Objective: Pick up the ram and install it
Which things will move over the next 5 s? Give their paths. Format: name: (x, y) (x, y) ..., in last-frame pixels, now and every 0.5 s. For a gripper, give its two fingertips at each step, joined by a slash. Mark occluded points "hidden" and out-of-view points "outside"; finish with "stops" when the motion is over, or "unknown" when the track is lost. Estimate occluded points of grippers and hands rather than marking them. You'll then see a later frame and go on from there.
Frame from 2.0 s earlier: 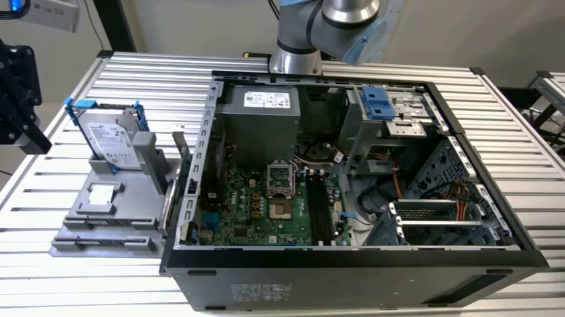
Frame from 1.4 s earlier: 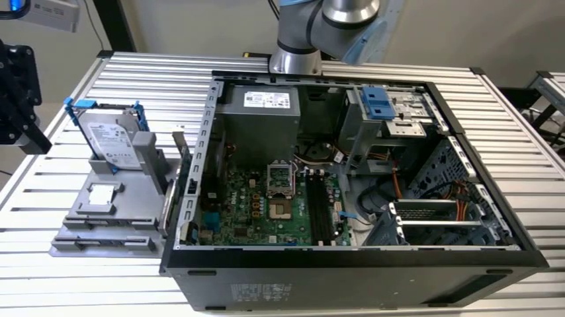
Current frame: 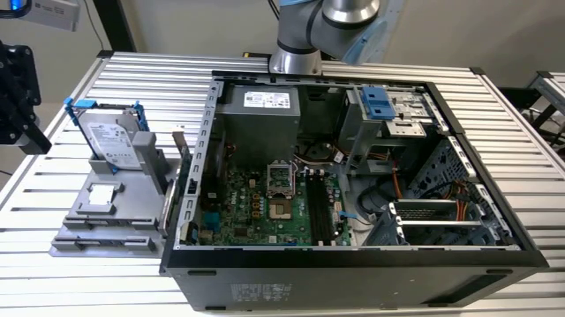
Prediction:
gripper: (42, 149)/(42, 149) (50, 113)/(17, 174) (50, 113)/(17, 174) (50, 114)/(18, 174) (51, 115)/(19, 175) (52, 116)/(19, 176) (52, 117)/(19, 177) (53, 117)/(20, 177) (54, 119)/(22, 179) (57, 123)/(25, 183) (59, 126)/(28, 186)

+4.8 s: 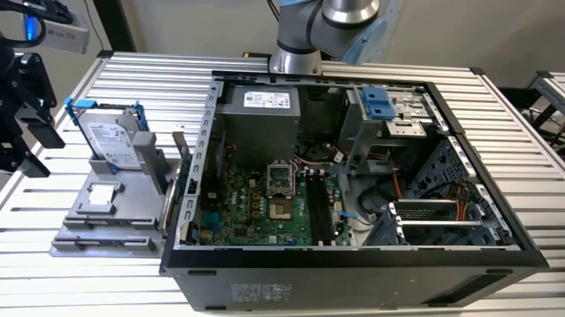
gripper: (58, 125)/(26, 184) (61, 128)/(30, 188) (64, 133)/(33, 192) (66, 136)/(36, 195) (69, 139)/(39, 198) (72, 143)/(42, 201) (74, 146)/(45, 204) (76, 149)/(48, 207) (79, 153)/(51, 210) (81, 156)/(53, 214) (82, 160)/(55, 217)

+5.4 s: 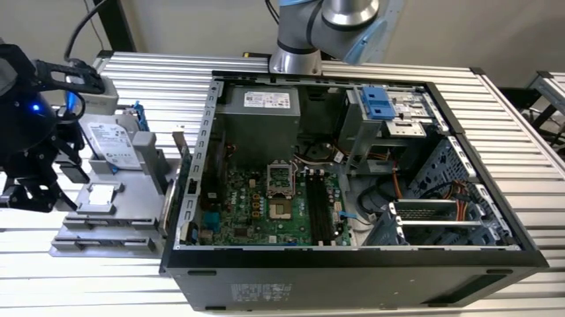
gripper: (84, 162)/(57, 220) (86, 165)/(59, 223) (87, 169)/(60, 225) (88, 172)/(62, 228) (89, 175)/(64, 231) (90, 178)/(66, 233) (91, 181)/(68, 236) (93, 185)/(70, 241) (94, 190)/(71, 245) (95, 195)/(73, 249) (97, 198)/(75, 252)

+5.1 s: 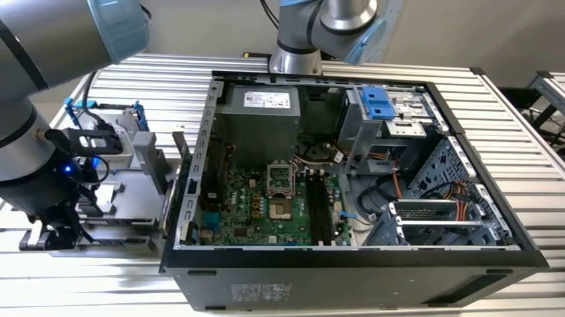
gripper: (97, 198)/(76, 253) (98, 202)/(78, 256) (99, 204)/(79, 258) (100, 207)/(80, 261) (101, 210)/(81, 263) stops

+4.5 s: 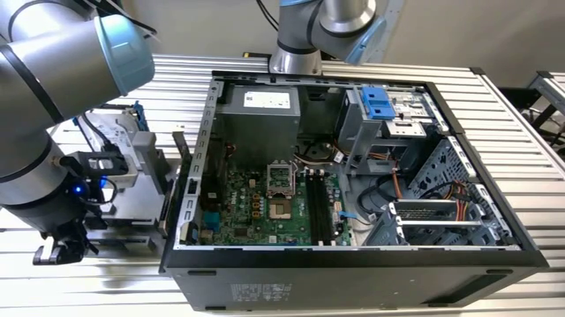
gripper: (101, 212)/(82, 265) (101, 212)/(82, 265) (101, 212)/(82, 265) (101, 212)/(83, 265) (101, 212)/(83, 265) (101, 212)/(82, 265) (95, 240)/(95, 241) stops

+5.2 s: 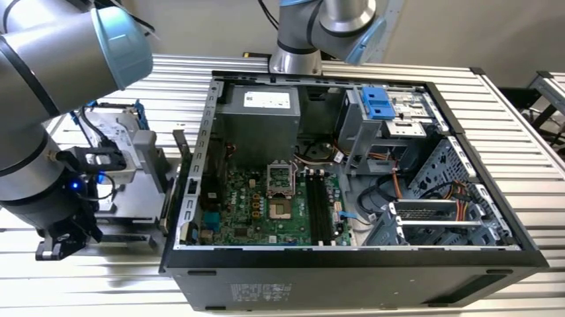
RAM stick: (100, 238) (98, 236) (95, 233) (93, 231) (91, 230) (89, 228) (88, 227) (86, 226) (84, 225) (83, 223) (81, 221)
gripper: (94, 238)/(94, 238) (92, 236)/(92, 236) (90, 234)/(90, 234) (88, 232)/(88, 232) (86, 230)/(86, 230) (84, 228)/(84, 228) (83, 227)/(83, 227) (82, 226)/(82, 226) (82, 225)/(82, 225) stops

